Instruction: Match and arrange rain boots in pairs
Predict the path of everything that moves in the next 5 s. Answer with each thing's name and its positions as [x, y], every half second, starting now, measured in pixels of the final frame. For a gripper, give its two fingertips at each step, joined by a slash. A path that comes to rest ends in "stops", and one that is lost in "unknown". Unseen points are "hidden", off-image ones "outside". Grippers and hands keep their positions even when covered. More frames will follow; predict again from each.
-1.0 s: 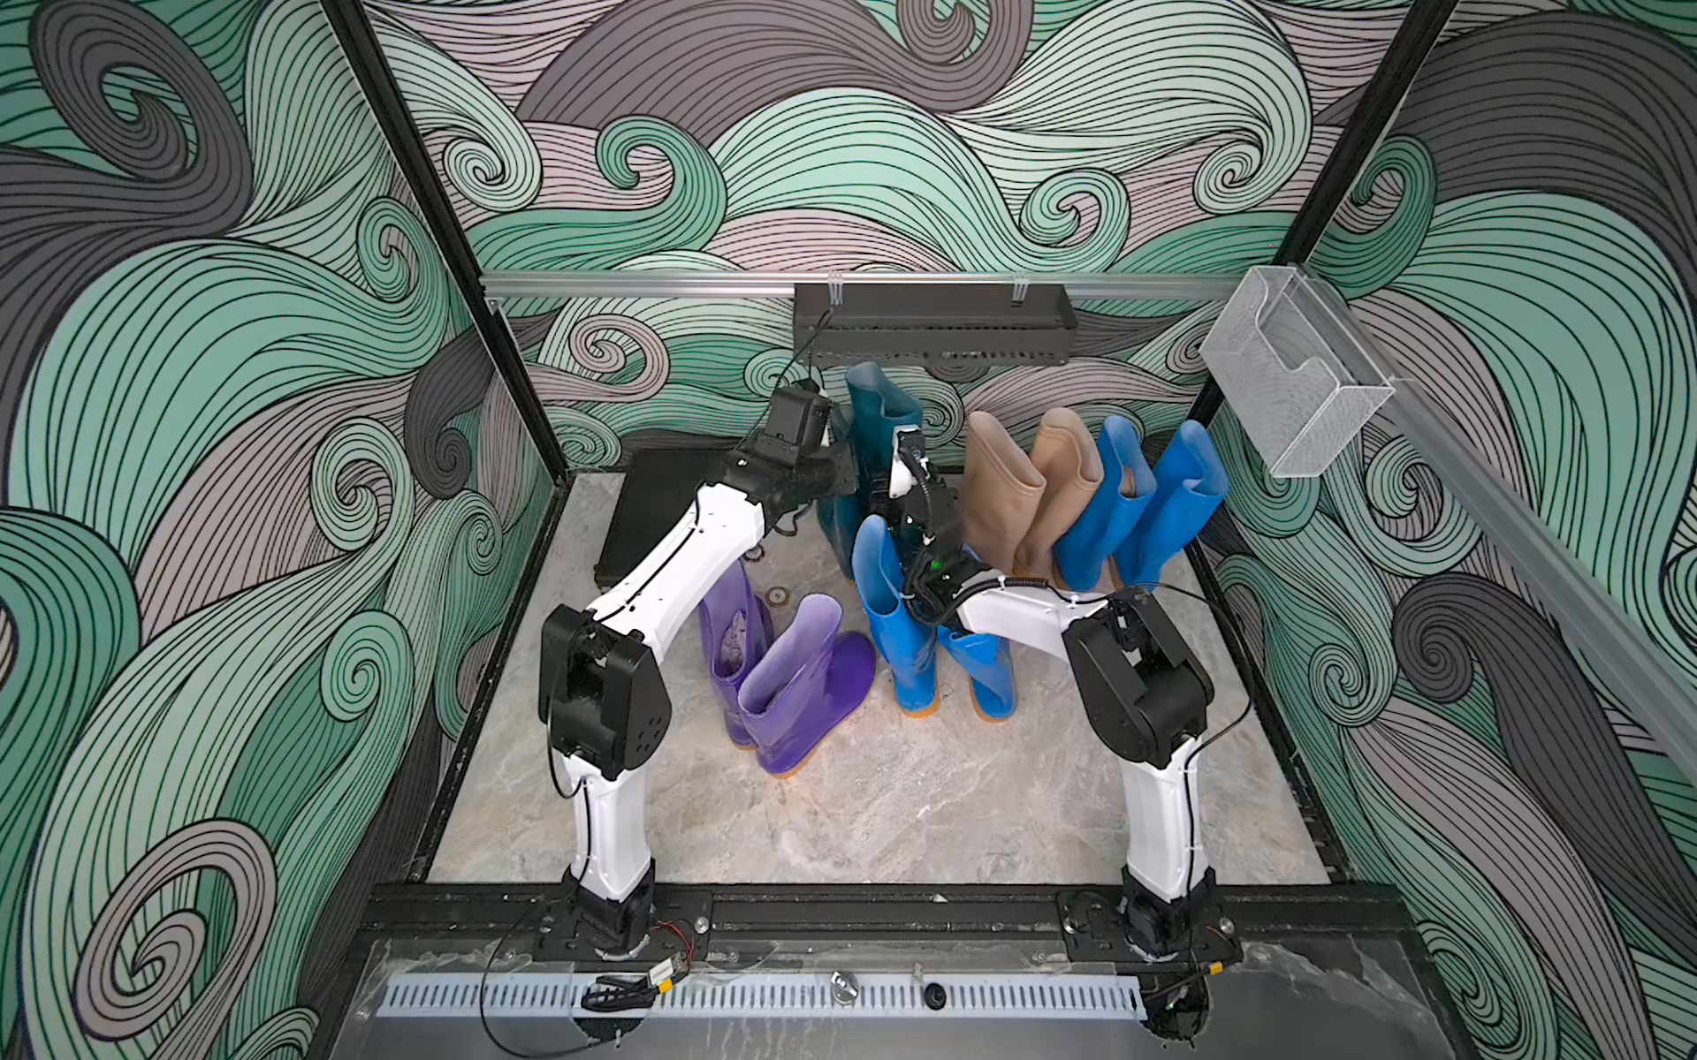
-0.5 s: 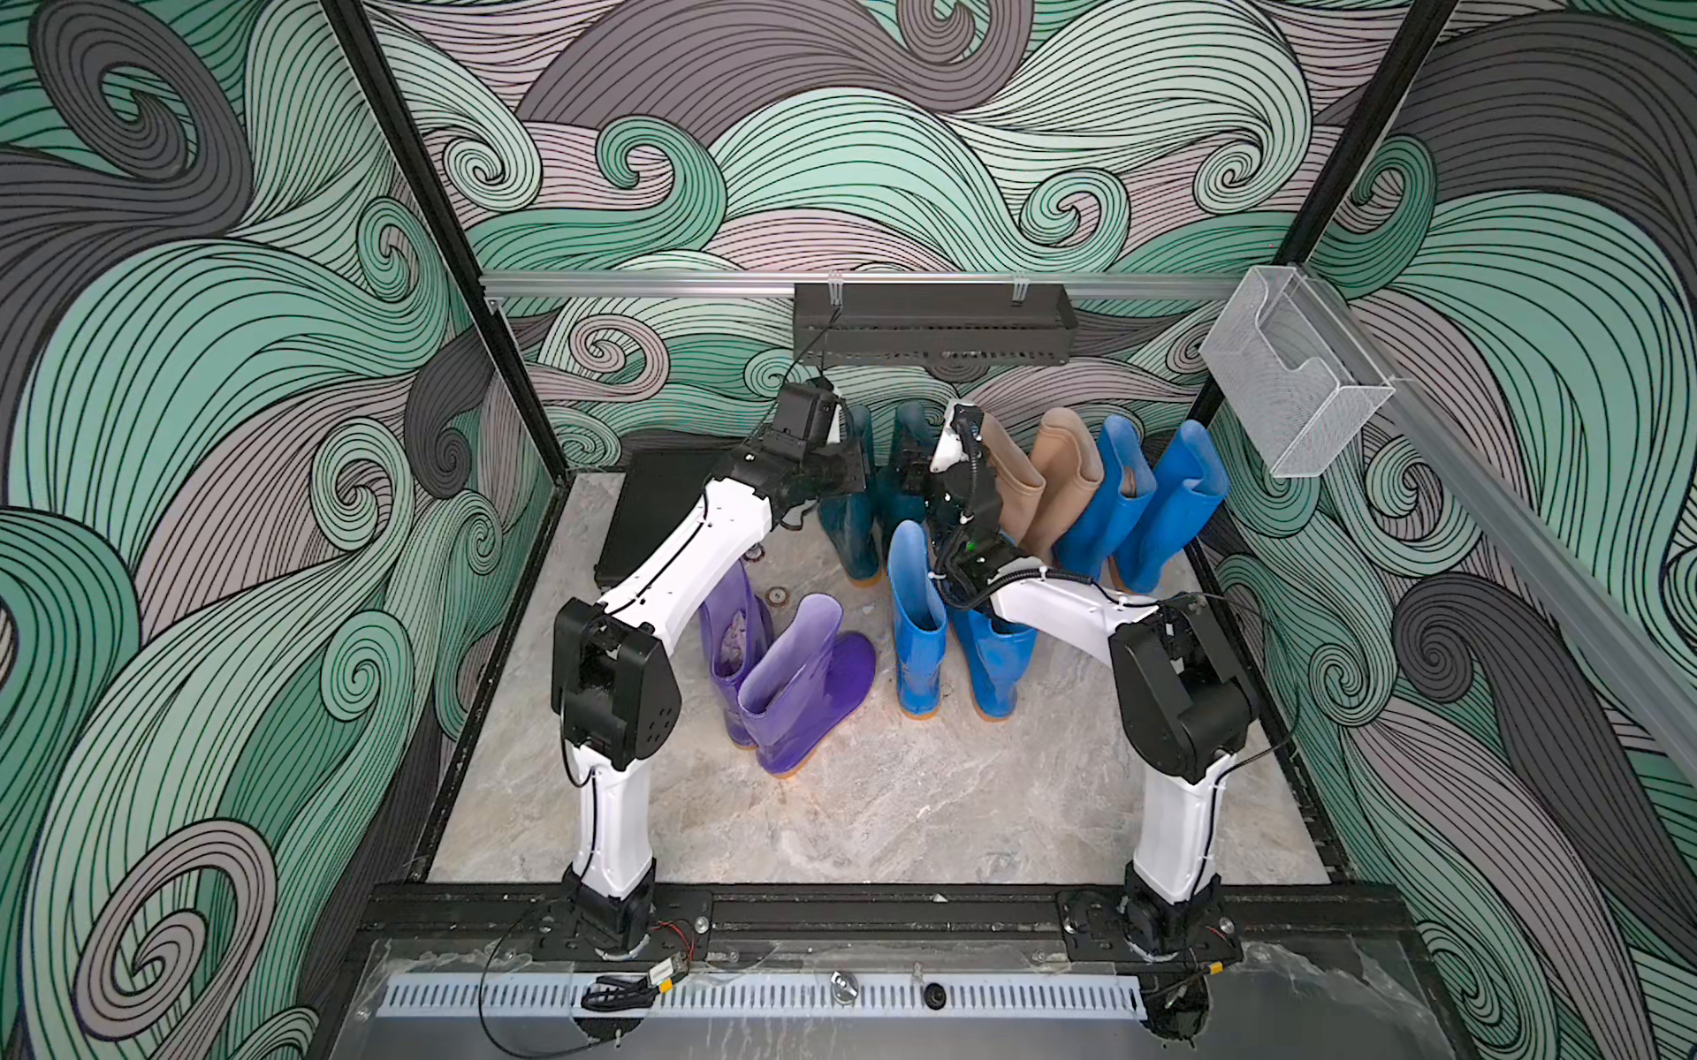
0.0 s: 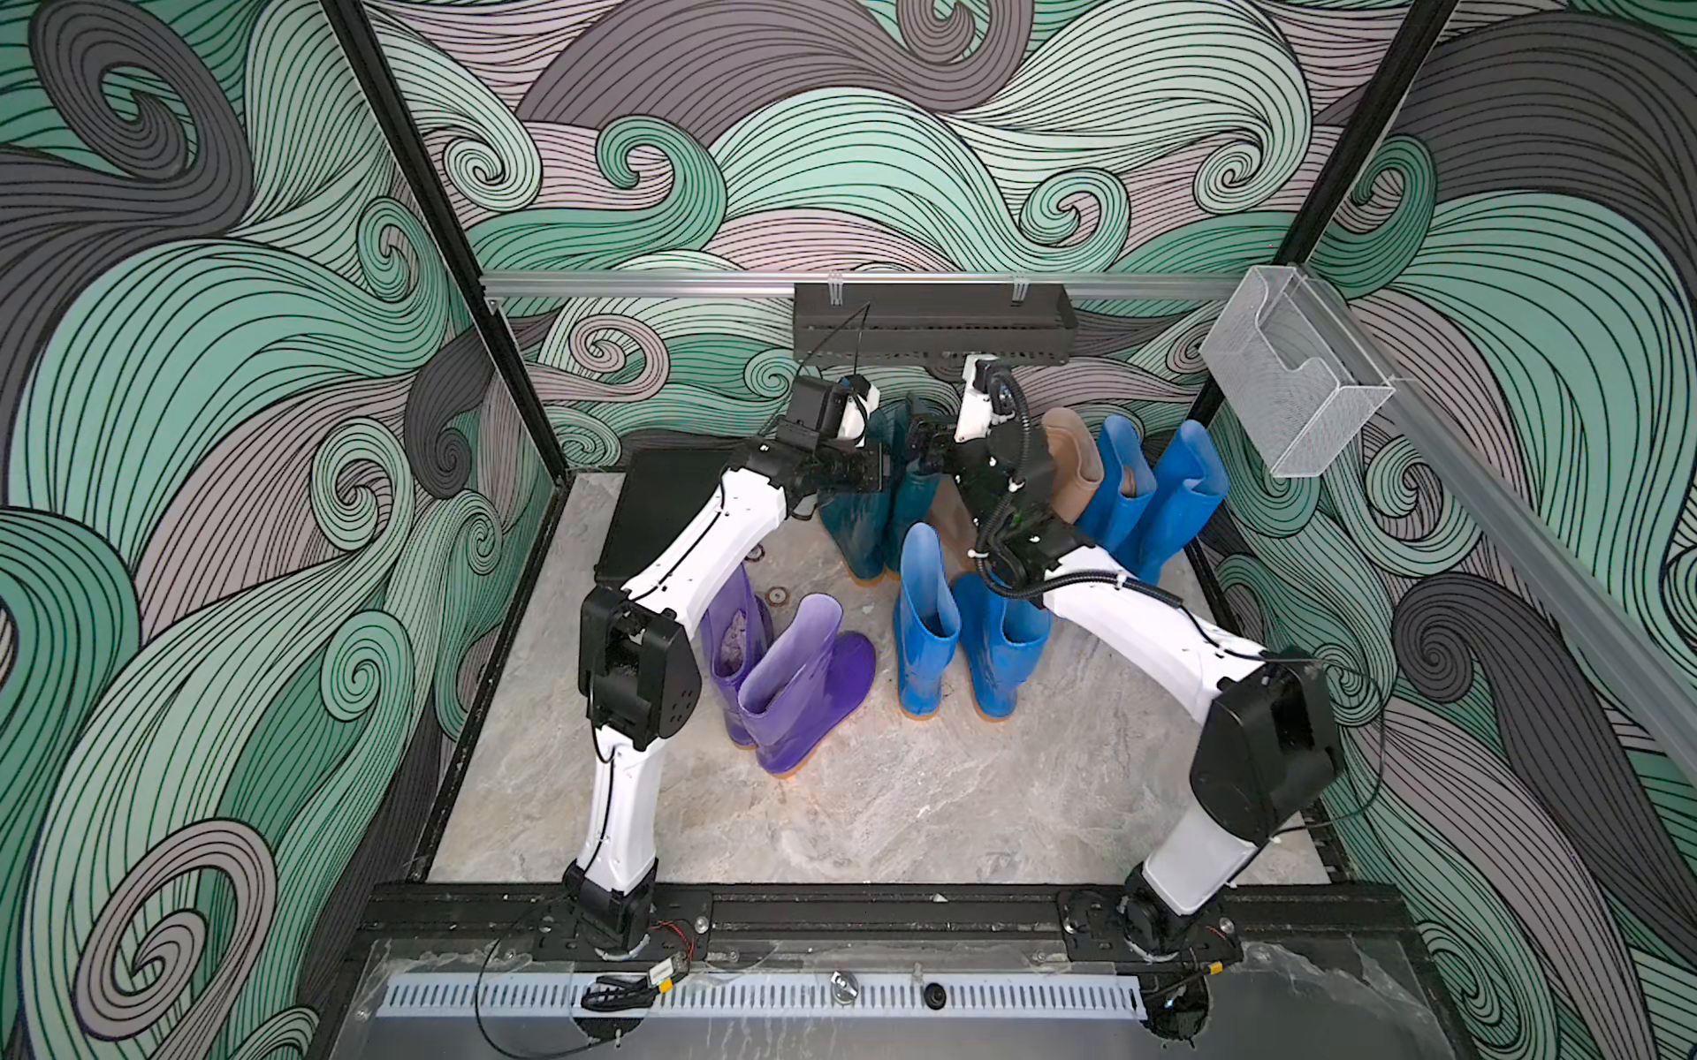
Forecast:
purple rain boot: [737, 649] [737, 649] [737, 649] [738, 649] [743, 653] [747, 664] [759, 667] [786, 654] [809, 640] stops
purple rain boot: [803, 686] [803, 686] [803, 686] [803, 686] [804, 686] [813, 684] [816, 677] [844, 648] [862, 639] stops
robot's left gripper: [887, 468]/[905, 468] [811, 426]/[878, 439] [673, 576]/[750, 580] [700, 618]/[767, 610] [741, 626]/[796, 628] [752, 651]/[805, 661] [779, 651]/[782, 651] [825, 621]/[828, 621] [840, 606]/[869, 609] [744, 542]/[802, 557] [596, 636]/[659, 627]
robot's right gripper: [911, 395]/[971, 392] [938, 424]/[997, 402] [847, 604]/[881, 557] [826, 641]/[849, 597] [809, 626]/[833, 591] [793, 607]/[819, 578] [842, 572]/[884, 539] [882, 551]/[930, 519] [951, 532]/[1006, 515] [1010, 522]/[1071, 511] [1117, 591]/[1187, 604]

